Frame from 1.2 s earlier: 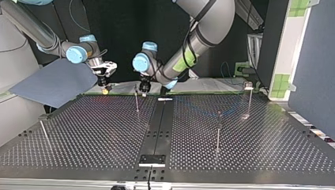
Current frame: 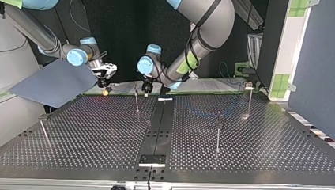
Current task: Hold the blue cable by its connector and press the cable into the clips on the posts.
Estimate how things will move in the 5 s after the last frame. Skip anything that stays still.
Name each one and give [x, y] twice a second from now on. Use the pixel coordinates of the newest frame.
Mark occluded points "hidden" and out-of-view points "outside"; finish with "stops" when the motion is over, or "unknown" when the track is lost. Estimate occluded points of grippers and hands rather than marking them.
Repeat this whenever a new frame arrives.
robot's left gripper: [146, 96] [146, 105] [148, 108] [149, 107] [149, 101] [146, 92] [139, 86] [137, 81] stops
robot's right gripper: [108, 90] [106, 93] [103, 97] [102, 98] [103, 97] [103, 96] stops

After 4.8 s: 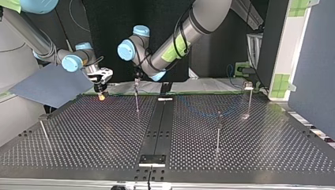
robot's left gripper: [139, 82] [140, 81] [141, 83] [145, 87] [154, 86] [158, 78] [165, 73] [172, 66] [176, 63] stops
robot's right gripper: [104, 95] [104, 95] [104, 95] [104, 95] [104, 95] [101, 95] [97, 97] [94, 100] stops

